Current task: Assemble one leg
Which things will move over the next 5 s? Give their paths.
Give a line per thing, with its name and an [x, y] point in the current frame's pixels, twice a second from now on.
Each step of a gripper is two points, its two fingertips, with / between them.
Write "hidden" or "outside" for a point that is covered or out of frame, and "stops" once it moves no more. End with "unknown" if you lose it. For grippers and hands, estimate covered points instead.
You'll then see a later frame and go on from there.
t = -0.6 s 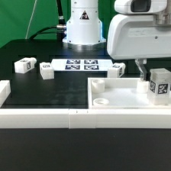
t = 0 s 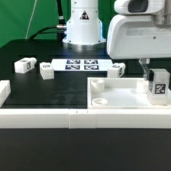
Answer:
gripper: [152, 80]/[168, 79] [151, 79]/[165, 81] [152, 78]/[161, 82] [157, 78]/[159, 82] [157, 76]/[161, 86] [153, 77]/[167, 86] [147, 78]/outside [143, 81]/outside [150, 81]/[169, 81] [152, 81]/[167, 82] [153, 80]/[167, 83]

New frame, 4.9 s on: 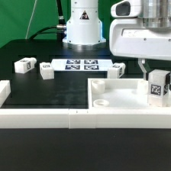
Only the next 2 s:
white table leg with tags: [159, 88] [159, 88] [158, 88] [156, 88] [155, 88]
gripper: [153, 80]/[167, 82] [158, 79]/[166, 83] [162, 79]/[161, 84] [158, 79]/[157, 84] [159, 77]/[156, 86]

